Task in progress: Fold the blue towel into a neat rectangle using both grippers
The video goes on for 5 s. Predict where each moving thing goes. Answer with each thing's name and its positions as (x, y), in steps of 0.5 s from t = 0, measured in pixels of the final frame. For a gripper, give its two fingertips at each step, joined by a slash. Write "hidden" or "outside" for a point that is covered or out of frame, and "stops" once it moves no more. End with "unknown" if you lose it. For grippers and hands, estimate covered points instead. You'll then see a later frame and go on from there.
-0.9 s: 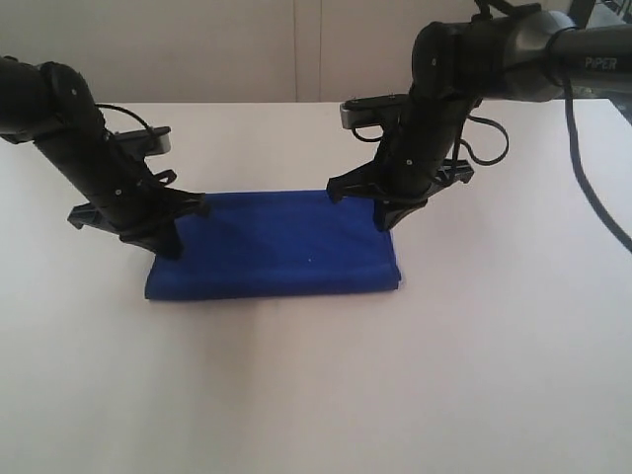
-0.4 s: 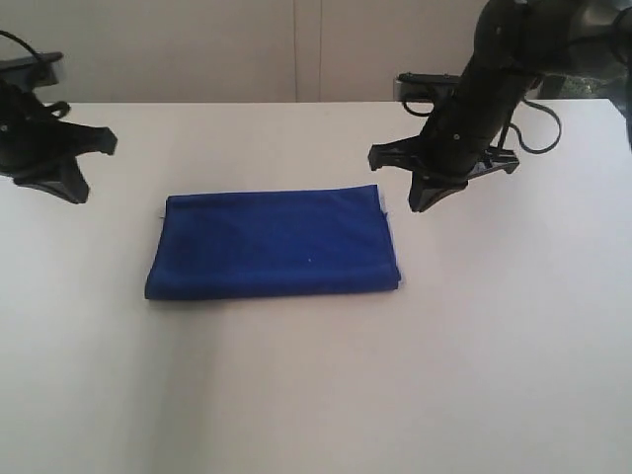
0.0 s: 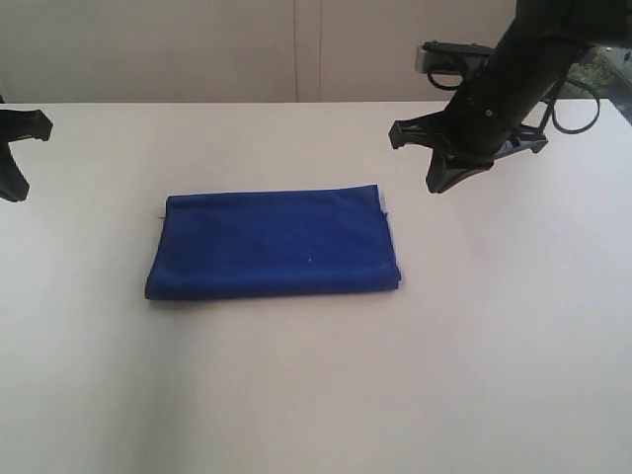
robot's left gripper: (14, 194)/(18, 193) outside outside outside outside outside outside outside outside stops
robot's right gripper: (430, 189)/(430, 189) (370, 232)/(370, 232) (374, 271)/(374, 271) (377, 276)/(377, 276) (434, 190)/(434, 190) (546, 174)/(546, 174) outside outside outside outside outside

